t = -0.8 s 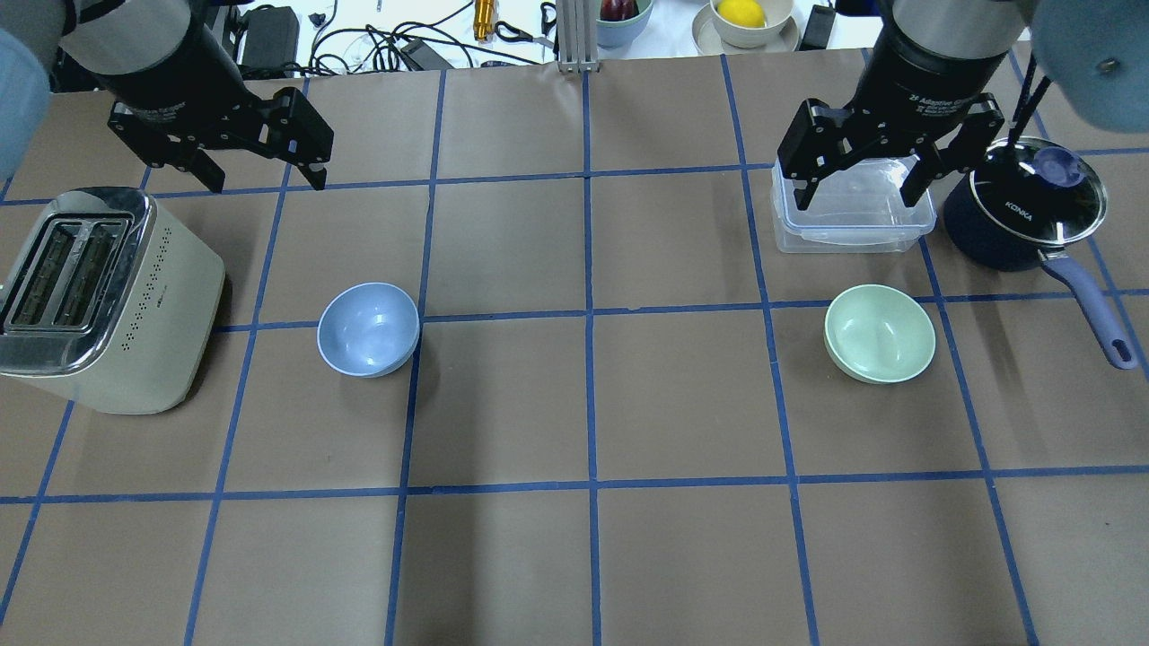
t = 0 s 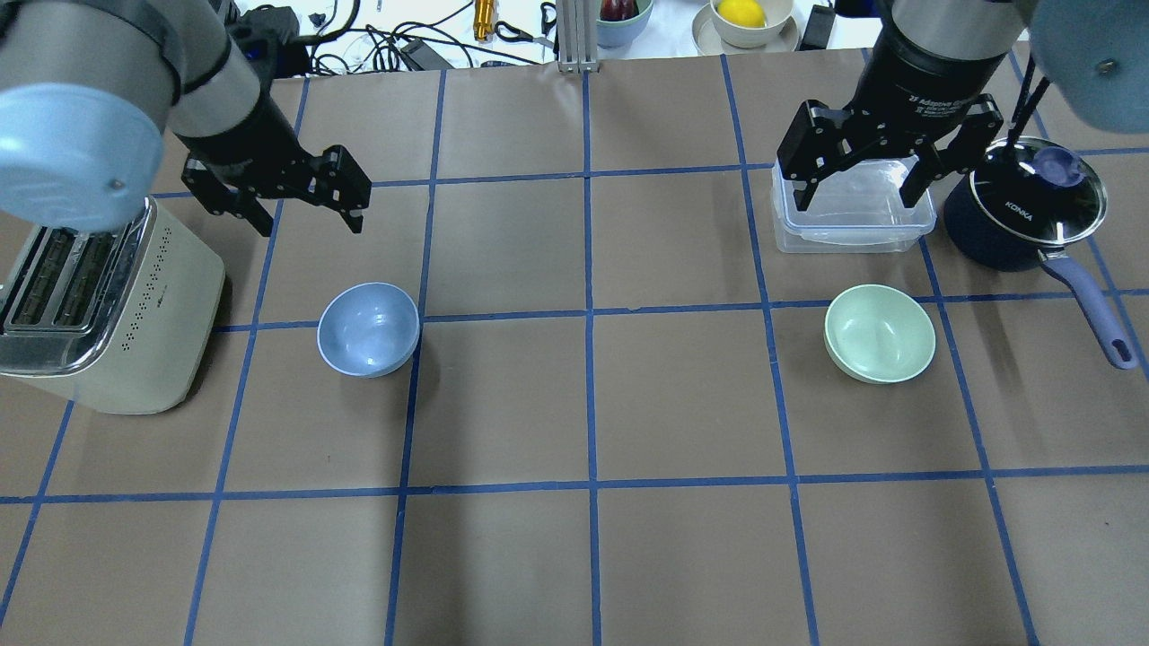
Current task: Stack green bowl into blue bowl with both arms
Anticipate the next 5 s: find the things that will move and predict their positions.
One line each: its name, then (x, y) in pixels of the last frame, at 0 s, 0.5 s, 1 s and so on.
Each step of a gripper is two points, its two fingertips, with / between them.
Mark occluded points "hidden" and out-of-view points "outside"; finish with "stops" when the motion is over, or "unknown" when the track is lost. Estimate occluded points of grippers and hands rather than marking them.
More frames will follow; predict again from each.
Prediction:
blue bowl: (368, 330) (368, 330) (368, 330) (406, 309) (486, 268) (548, 283) (588, 295) stops
green bowl: (880, 334) (880, 334) (880, 334) (880, 334) (880, 334) (880, 334) (879, 336) (880, 329) (870, 289) (734, 276) (598, 263)
robot's left gripper: (303, 267)/(378, 263) (360, 324)/(425, 320) (400, 336)/(443, 334) (423, 322)/(426, 322) (537, 260)/(540, 260) (624, 276)/(627, 276) (626, 294)/(630, 293) (597, 272)/(638, 269) (467, 205)/(539, 206) (302, 175)/(386, 178) (242, 169)/(334, 168)
robot's right gripper: (801, 205)/(898, 202) (819, 194)/(915, 194) (922, 201)/(1010, 205) (913, 274)/(987, 279) (887, 321)/(955, 325) (879, 338)/(942, 343) (896, 356)/(917, 357) (917, 343)/(923, 344) (923, 289)/(927, 289) (780, 245)/(784, 245) (637, 273)/(641, 274)

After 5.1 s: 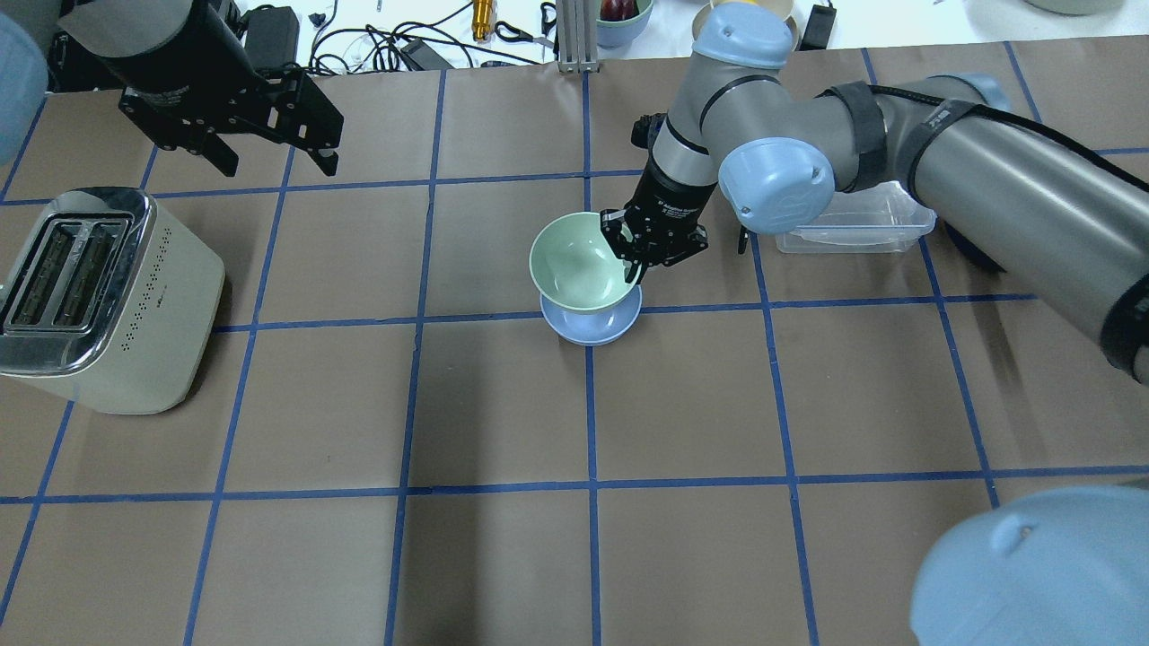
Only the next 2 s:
green bowl: (583, 262) (582, 281) (589, 292) stops
robot's right gripper: (632, 276)/(636, 277) (625, 298)/(629, 299) (618, 292)/(647, 297) (656, 227)/(727, 239) (744, 218)/(832, 227)

